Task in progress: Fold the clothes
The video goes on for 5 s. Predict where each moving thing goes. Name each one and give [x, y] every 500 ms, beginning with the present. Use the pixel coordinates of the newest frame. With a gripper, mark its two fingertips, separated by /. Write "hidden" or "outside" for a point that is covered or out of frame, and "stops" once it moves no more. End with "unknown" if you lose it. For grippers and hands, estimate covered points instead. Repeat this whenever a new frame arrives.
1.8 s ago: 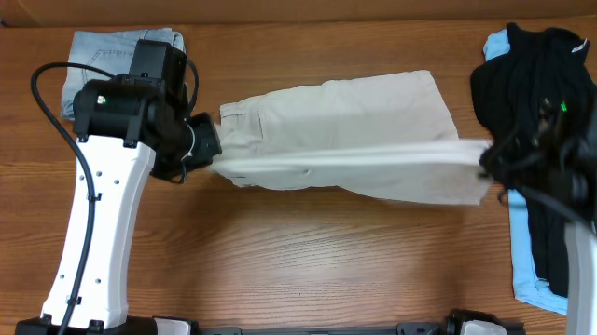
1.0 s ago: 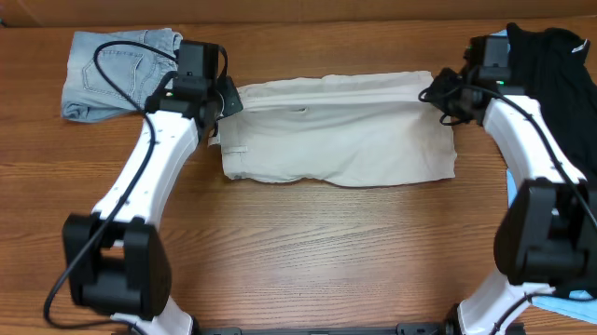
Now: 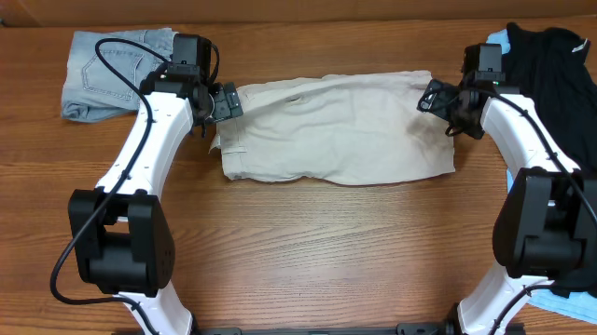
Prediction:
beige shorts: [338, 129] [335, 127] [335, 127] [336, 128] [335, 130] [333, 133] [336, 141] [340, 148] stops
robot's left gripper: [189, 119]/[231, 106] [189, 64]/[234, 54] [216, 96]/[257, 90] [221, 105]/[259, 100] [205, 81]/[250, 76] [194, 103]/[242, 97] [185, 101]/[235, 98] [198, 89]/[244, 95] [205, 122]/[242, 122] [227, 138]/[261, 137] [255, 142]/[256, 142]
robot's right gripper: [426, 104]/[463, 122] [420, 106]/[458, 123] [418, 106]/[455, 123] [418, 110]/[452, 125] [415, 119]/[443, 129] [409, 144]/[436, 155] [411, 186]/[437, 200] [422, 151]/[464, 171] [421, 152]/[464, 169] [421, 149]/[464, 166] [430, 139]/[449, 147]

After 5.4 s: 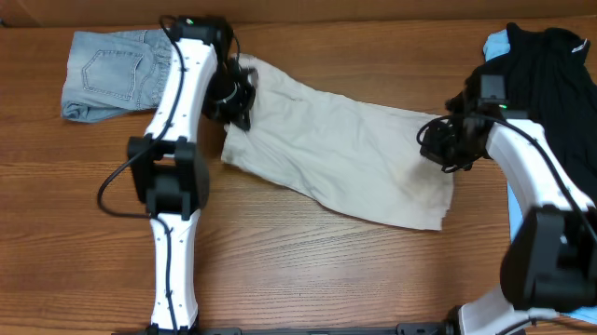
beige shorts: [338, 147] [296, 130] [300, 133] [324, 143] [334, 144] [340, 142] [340, 140] [340, 140] [340, 140] [351, 169] [357, 181]
robot's left gripper: [246, 129]/[248, 129] [220, 102]/[222, 102] [227, 101]/[228, 101] [292, 105]/[294, 105] [341, 124]/[342, 125] [356, 120]/[387, 121] [293, 70]/[340, 68] [244, 61]/[293, 63] [244, 60]/[292, 63] [244, 60]/[292, 63] [246, 88]/[291, 89]
robot's right gripper: [424, 153]/[424, 153] [397, 161]/[398, 161] [389, 163]/[389, 163] [388, 163]/[388, 163] [388, 163]/[388, 163] [387, 163]/[388, 163] [383, 167]/[395, 173] [370, 143]/[393, 148] [356, 162]/[356, 162] [367, 195]/[367, 195] [357, 215]/[388, 221]

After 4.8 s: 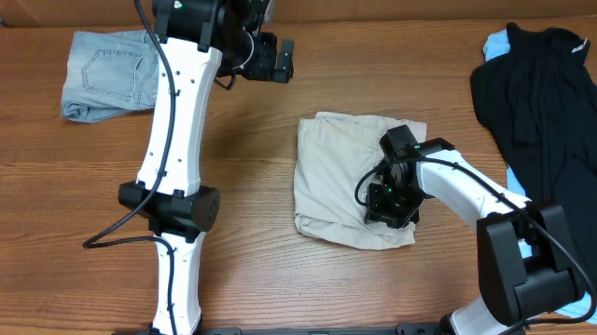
beige shorts: [357, 181] [357, 181] [355, 180] [352, 179] [336, 158] [307, 140] [295, 133] [295, 133] [294, 132] [273, 119] [238, 80]
robot's left gripper: [245, 72]/[292, 74] [264, 98]/[309, 103] [316, 129]/[358, 145] [305, 163]/[341, 182] [270, 112]/[301, 138] [275, 86]/[310, 115] [309, 144]/[341, 171] [305, 159]/[335, 185] [309, 160]/[318, 169] [295, 154]/[297, 156] [241, 62]/[244, 64]
robot's right gripper: [367, 223]/[381, 225] [355, 154]/[397, 165] [431, 120]/[471, 144] [450, 117]/[489, 143] [442, 132]/[480, 157] stops

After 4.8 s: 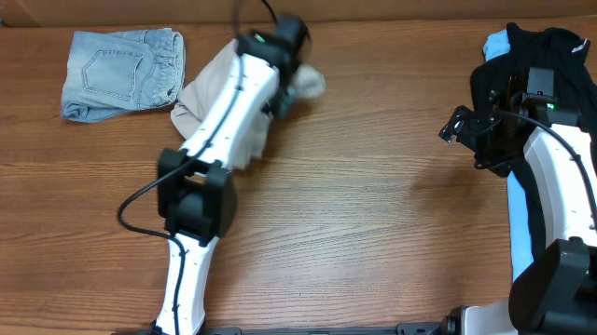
beige shorts: [241, 100] [233, 48] [119, 47] [60, 56] [81, 65] [109, 72] [115, 73] [122, 74] stops
robot's left gripper: [260, 99]/[262, 100] [208, 28]/[211, 29] [96, 20]/[100, 20] [34, 16]/[39, 15] [69, 44]/[72, 43] [123, 29]/[166, 24] [125, 25]/[171, 20] [93, 34]/[138, 31] [111, 55]/[152, 51] [74, 15]/[125, 2] [89, 70]/[151, 57]
robot's right gripper: [441, 134]/[479, 158] [441, 134]/[479, 158] [440, 137]/[478, 161] [440, 138]/[478, 163] [440, 138]/[478, 163] [440, 138]/[478, 163] [440, 137]/[478, 162] [440, 137]/[478, 161] [440, 138]/[478, 162] [473, 96]/[522, 120] [522, 115]/[588, 139]

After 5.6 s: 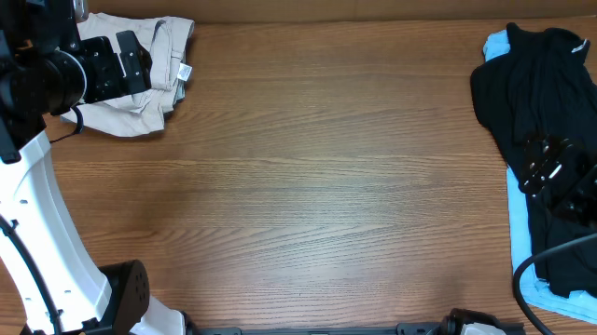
robot's left gripper: [87, 73]/[150, 59] [87, 73]/[149, 59] [86, 74]/[149, 59] [86, 74]/[149, 59] [86, 74]/[149, 59] [86, 74]/[149, 59] [86, 74]/[149, 59] [143, 80]/[212, 85] [113, 130]/[191, 139] [141, 129]/[206, 135] [173, 163]/[226, 167]
robot's right gripper: [526, 133]/[595, 156] [509, 103]/[580, 114] [422, 145]/[471, 139] [412, 189]/[455, 183] [414, 191]/[456, 189] stops

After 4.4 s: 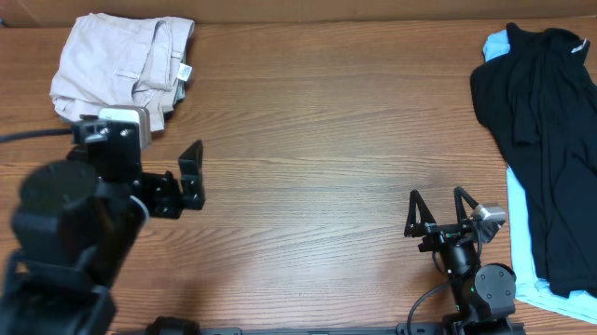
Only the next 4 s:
robot's left gripper: [131, 133]/[200, 139] [172, 150]/[225, 155] [165, 187]/[215, 187] [139, 195]/[190, 188] [150, 201]/[200, 195] stops

